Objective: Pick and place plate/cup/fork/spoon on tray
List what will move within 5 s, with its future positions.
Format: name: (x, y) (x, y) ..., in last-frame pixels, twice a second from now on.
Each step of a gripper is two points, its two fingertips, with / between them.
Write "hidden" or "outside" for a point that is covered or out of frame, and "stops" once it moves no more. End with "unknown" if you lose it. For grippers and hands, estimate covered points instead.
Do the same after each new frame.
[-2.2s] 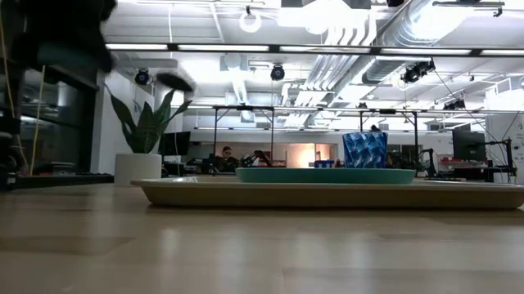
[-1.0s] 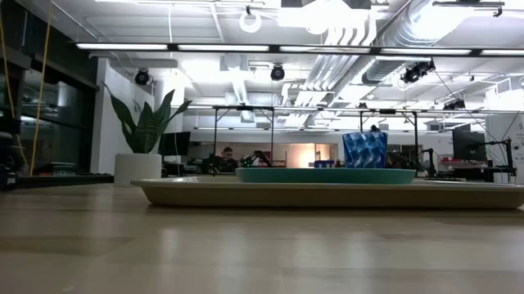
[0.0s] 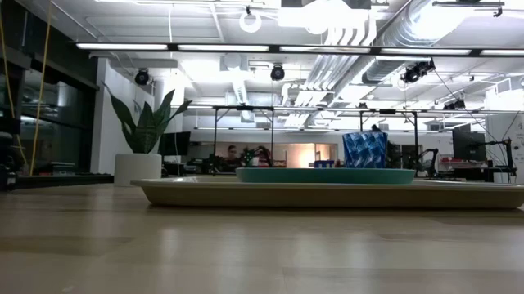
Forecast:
blue-handled spoon: hidden hidden hidden (196, 2) (190, 2) (156, 38) (170, 76) (176, 126) (179, 173) (191, 179) (193, 179)
robot's left gripper: outside outside outside outside outside (227, 36)/(227, 36) (210, 73)/(210, 73) (203, 149)/(203, 149) (190, 171)/(190, 171) (199, 184)/(199, 184) (198, 186)/(198, 186)
robot's right gripper: outside outside outside outside outside outside (423, 24)/(427, 41) (428, 45)/(437, 70) (417, 44)/(427, 70) (407, 43)/(418, 68) (405, 44)/(416, 68)

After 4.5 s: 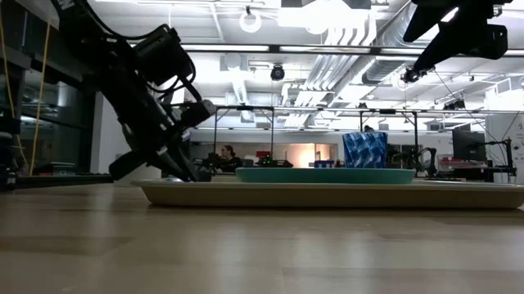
beige tray: (331, 194) (331, 194) (331, 194) (324, 194) stops
teal plate: (325, 176) (325, 176) (325, 176) (317, 176) stops
robot's left gripper: (199, 184)/(199, 184) (198, 186)/(198, 186) (198, 187)/(198, 187) (193, 190)/(202, 184) (195, 179)/(208, 169) (186, 173)/(199, 165) (220, 92)/(222, 89) (232, 143)/(232, 143) (225, 172)/(225, 172) (218, 174)/(218, 174) (220, 165)/(220, 165)
robot's right gripper: (407, 43)/(418, 68) (405, 44)/(416, 68) (405, 43)/(416, 68) (405, 43)/(416, 68) (406, 43)/(416, 68) (406, 43)/(416, 68) (392, 36)/(402, 60) stops

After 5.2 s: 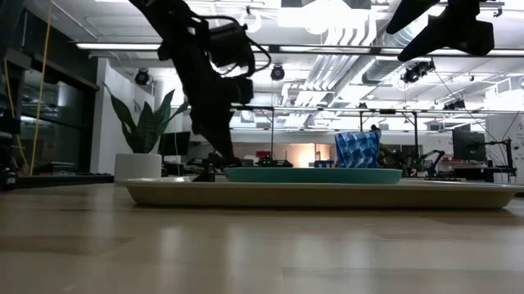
blue-handled spoon: (197, 179) (197, 179) (187, 178) stops
robot's left gripper: (233, 161)/(233, 161) (224, 184)/(224, 184) (225, 168)/(225, 168) (226, 7)/(226, 7) outside stops
robot's right gripper: (390, 35)/(401, 60) (388, 33)/(400, 58) (378, 23)/(390, 50) outside/(313, 12) outside/(293, 2) (282, 45)/(292, 55) (277, 156)/(287, 161) (285, 181)/(295, 181) (292, 191)/(300, 190) (300, 190)/(300, 190) (303, 169)/(304, 169)

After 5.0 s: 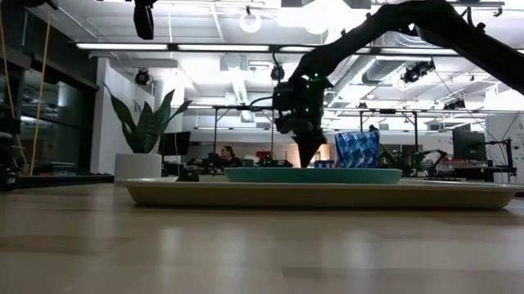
red-handled fork: hidden hidden hidden hidden hidden (297, 133) (281, 88) (273, 58) (275, 59) (282, 51) (283, 53)
robot's left gripper: outside outside outside outside outside outside (193, 16)/(194, 9) (215, 33)/(216, 8) (219, 32)/(221, 7) (242, 37)/(250, 14) (264, 34)/(278, 13)
robot's right gripper: (303, 169)/(304, 169) (322, 167)/(322, 167) (303, 172)/(303, 172) (284, 184)/(293, 185) (296, 190)/(300, 190) (297, 170)/(298, 170) (277, 82)/(277, 83) (275, 50)/(276, 51) (265, 43)/(266, 43) (277, 47)/(277, 48) (279, 51)/(279, 51)

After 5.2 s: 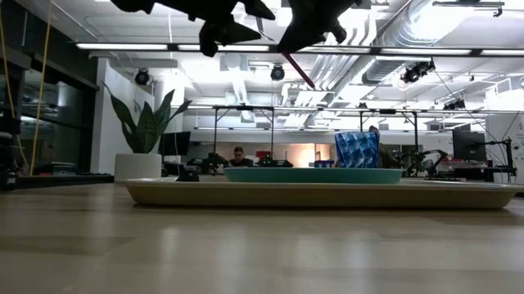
red-handled fork: (284, 53) (268, 58) (253, 49) (255, 25) (259, 18) (246, 29) (225, 66) (213, 92) (208, 96) (200, 100) (191, 132)
robot's left gripper: (262, 35)/(275, 18) (265, 33)/(265, 33) (238, 33)/(238, 33) (249, 8)/(249, 8) (265, 5)/(265, 5) (238, 37)/(238, 37) (236, 64)/(236, 64) (226, 95)/(226, 95) (221, 98)/(221, 98) (221, 97)/(221, 97) (212, 127)/(212, 127)
robot's right gripper: (280, 52)/(281, 52) (279, 52)/(282, 54) (317, 44)/(328, 53) (394, 54)/(403, 59) (417, 72)/(428, 90) (409, 74)/(420, 94) (402, 72)/(415, 91) (400, 68)/(412, 89) (399, 76)/(412, 95) stops

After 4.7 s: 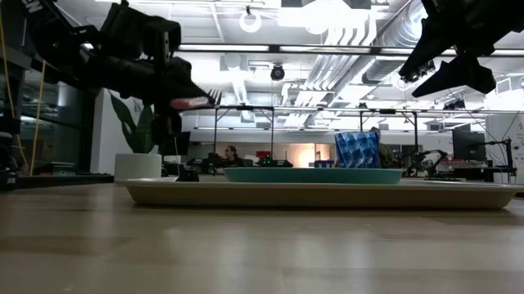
red-handled fork: (196, 101) (187, 152) (190, 161) (192, 169) (194, 178) (200, 179) (205, 180) hidden hidden hidden hidden
robot's left gripper: (217, 103)/(217, 103) (211, 146)/(211, 146) (210, 164)/(210, 164) (204, 174)/(204, 174) (205, 175)/(205, 175) (213, 167)/(213, 166) (219, 180)/(222, 177) (216, 182)/(225, 172) (222, 152)/(230, 139) (224, 51)/(224, 35) outside
robot's right gripper: (401, 76)/(413, 96) (401, 77)/(414, 97) (402, 78)/(415, 97) (402, 78)/(415, 97) (402, 78)/(415, 97) (400, 78)/(413, 96) (400, 78)/(413, 96) (401, 78)/(414, 97) (400, 78)/(414, 97) (399, 77)/(412, 96) (386, 52)/(394, 73)

